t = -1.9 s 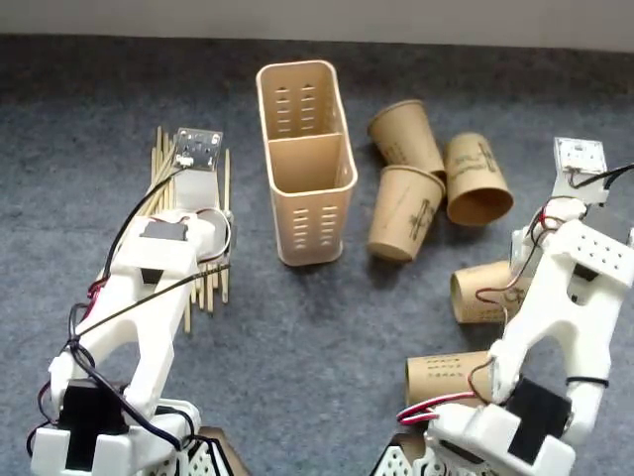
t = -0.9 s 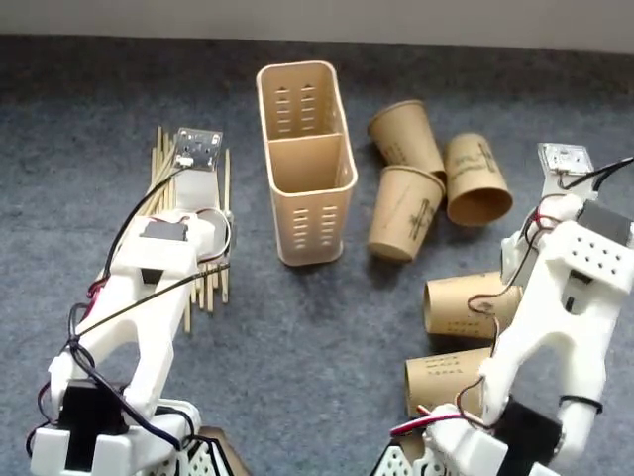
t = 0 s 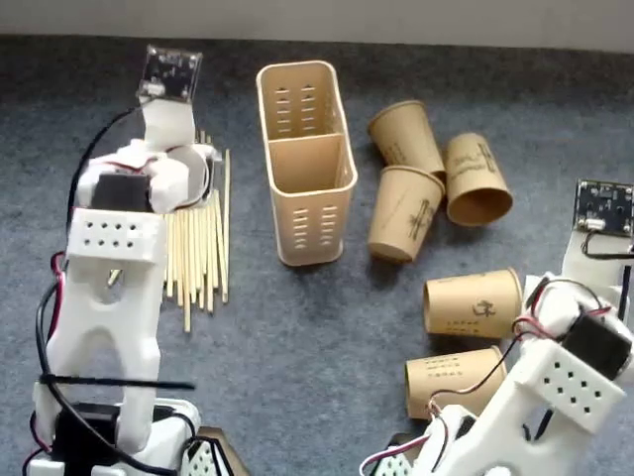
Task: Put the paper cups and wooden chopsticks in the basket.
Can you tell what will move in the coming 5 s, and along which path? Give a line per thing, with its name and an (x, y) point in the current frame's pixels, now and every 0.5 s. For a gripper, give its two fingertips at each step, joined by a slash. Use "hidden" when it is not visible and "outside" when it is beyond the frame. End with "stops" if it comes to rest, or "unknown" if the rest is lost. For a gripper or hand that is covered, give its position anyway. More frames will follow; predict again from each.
beige plastic basket: (306, 164) (306, 164) (300, 172) (272, 210) (241, 263) (265, 310) (277, 286) (277, 286) (277, 286) (310, 268) (307, 265)
left gripper: (217, 159)/(190, 159) (297, 105)/(233, 107) (281, 152)/(254, 154) (258, 188)/(248, 183) (239, 237)/(233, 228) (287, 279)/(282, 263) (305, 266)/(287, 213) (267, 140)/(223, 111) (166, 272)/(119, 233) (214, 301)/(186, 263) (197, 265)/(161, 234)
right gripper: (533, 307)/(560, 317) (498, 332)/(527, 341) (492, 335)/(521, 343) (492, 335)/(521, 343) (492, 335)/(521, 343) (492, 335)/(521, 343) (492, 335)/(521, 343) (492, 335)/(521, 343) (487, 338)/(516, 345) (481, 336)/(510, 342) (481, 336)/(510, 342)

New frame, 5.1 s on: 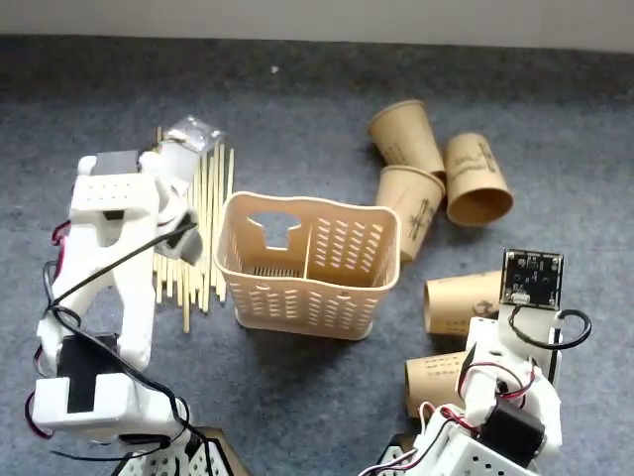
beige plastic basket: (306, 265) (306, 265) (306, 265) (306, 265) (306, 265) (306, 265) (306, 265) (300, 264) (290, 263) stops
brown paper cup: (474, 304) (474, 304) (469, 303) (444, 302) (428, 305) (429, 305) (429, 305) (421, 307) (448, 245) (477, 150) (402, 149)
brown paper cup: (407, 143) (407, 143) (407, 143) (407, 143) (407, 143) (407, 143) (407, 143) (407, 143) (410, 133) (414, 118) (415, 119)
brown paper cup: (405, 212) (405, 212) (405, 212) (405, 212) (405, 212) (405, 212) (405, 212) (405, 212) (421, 193) (447, 169) (451, 181)
brown paper cup: (477, 180) (477, 180) (477, 180) (477, 180) (477, 180) (477, 180) (477, 180) (477, 180) (492, 182) (519, 182) (530, 175)
left gripper: (193, 258)/(157, 228) (158, 206)/(129, 215) (172, 216)/(145, 230) stops
right gripper: (481, 336)/(510, 342) (523, 315)/(550, 325) (519, 289)/(548, 297) (489, 283)/(519, 291) (468, 278)/(498, 284) (458, 272)/(492, 276) (450, 289)/(482, 292) (449, 303)/(468, 306) (476, 261)/(488, 264) (507, 169)/(519, 171) (446, 156)/(456, 156)

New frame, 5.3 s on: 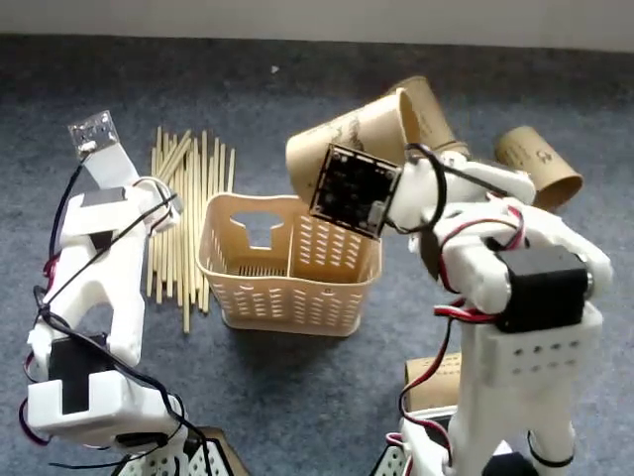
brown paper cup: (357, 149) (342, 203) (357, 205) (386, 217) (396, 213) (383, 216) (350, 220) (338, 227) (342, 233) (342, 233) (339, 242)
left gripper: (174, 217)/(148, 230) (175, 218)/(150, 230) (175, 218)/(150, 230) (175, 218)/(150, 230) (175, 218)/(150, 230) (175, 218)/(150, 230) (175, 218)/(150, 230) (177, 218)/(151, 229) (208, 220)/(177, 221) (260, 223)/(221, 208) (289, 262)/(253, 237)
right gripper: (409, 149)/(419, 147) (389, 188)/(399, 184) (410, 195)/(420, 190) (441, 221)/(450, 214) (450, 220)/(460, 213) (441, 226)/(455, 215) (440, 242)/(462, 197) (477, 248)/(508, 184) (488, 255)/(525, 211) (466, 268)/(510, 253) (448, 274)/(494, 270)

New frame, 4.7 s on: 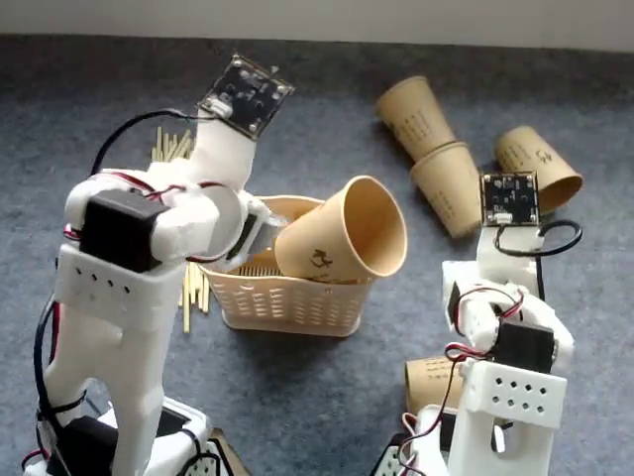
beige plastic basket: (290, 263) (290, 265) (290, 246) (291, 247) (292, 247) (293, 248) (287, 247) stops
brown paper cup: (342, 233) (338, 248) (330, 209) stops
brown paper cup: (457, 384) (457, 384) (457, 384) (457, 384) (457, 384) (457, 384) (455, 386) (451, 388) (461, 373) (496, 337) (527, 311)
left gripper: (280, 224)/(238, 203) (295, 288)/(263, 260) (234, 198)/(194, 180) (239, 209)/(201, 190) (244, 219)/(207, 200) (250, 230)/(214, 210) (207, 188)/(176, 188) (205, 184)/(173, 185) (205, 185)/(174, 186) stops
right gripper: (458, 273)/(503, 270) (441, 276)/(487, 271) (441, 276)/(487, 271) (460, 284)/(505, 282) (480, 292)/(523, 294) (499, 299)/(541, 305) (490, 350)/(530, 358) (475, 381)/(506, 384) (490, 375)/(506, 374) (525, 344)/(540, 346) (554, 324)/(570, 329)

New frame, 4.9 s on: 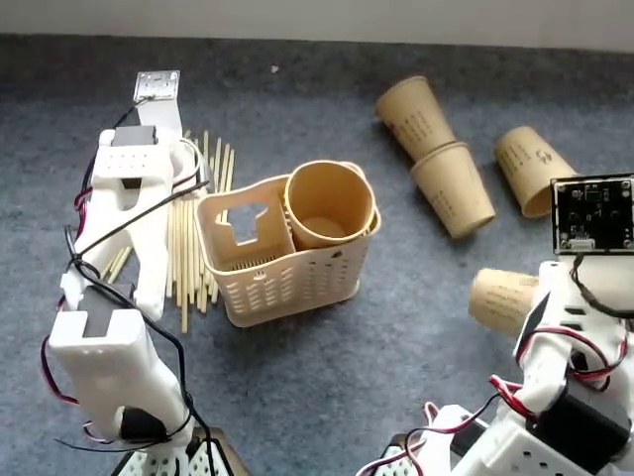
brown paper cup: (523, 308) (543, 319) (547, 321) (543, 318) (555, 311) (580, 301) (583, 301) (580, 305) (581, 305) (580, 304) (575, 296)
left gripper: (203, 189)/(176, 190) (203, 189)/(176, 190) (199, 194)/(178, 194) (192, 197)/(176, 195) stops
right gripper: (553, 318)/(568, 323) (559, 345)/(579, 350) (568, 352)/(592, 363) (550, 352)/(573, 362) (555, 340)/(575, 348) (580, 319)/(597, 329) (576, 285)/(599, 299) (568, 339)/(593, 356) (595, 339)/(616, 358) (596, 327)/(615, 342) (593, 290)/(615, 305)

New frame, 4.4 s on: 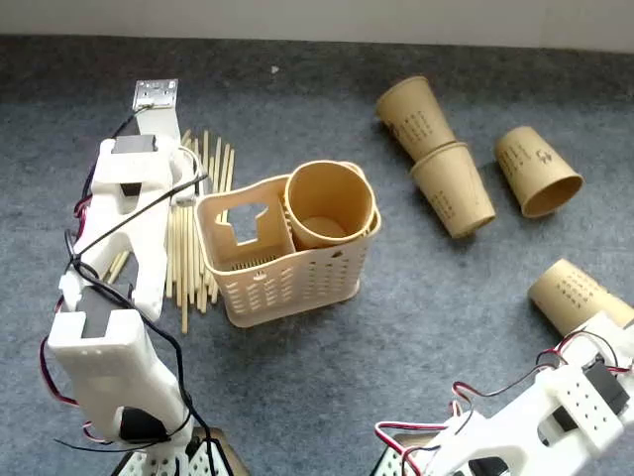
brown paper cup: (582, 305) (576, 298) (570, 290) (565, 283) (553, 257) (549, 247) (549, 247) (543, 249) (558, 232) (555, 240) (554, 243)
left gripper: (189, 198)/(176, 196) (190, 199)/(177, 197) (190, 199)/(177, 197) (190, 199)/(177, 197) (190, 199)/(177, 197) (198, 200)/(178, 200) stops
right gripper: (596, 334)/(615, 349) (594, 297)/(615, 312) (591, 260)/(615, 275) (588, 223)/(615, 238) (574, 260)/(602, 274) (557, 272)/(588, 286) (552, 254)/(583, 267) (553, 277)/(582, 289) (557, 317)/(584, 331) (557, 307)/(586, 322) (544, 263)/(575, 275)

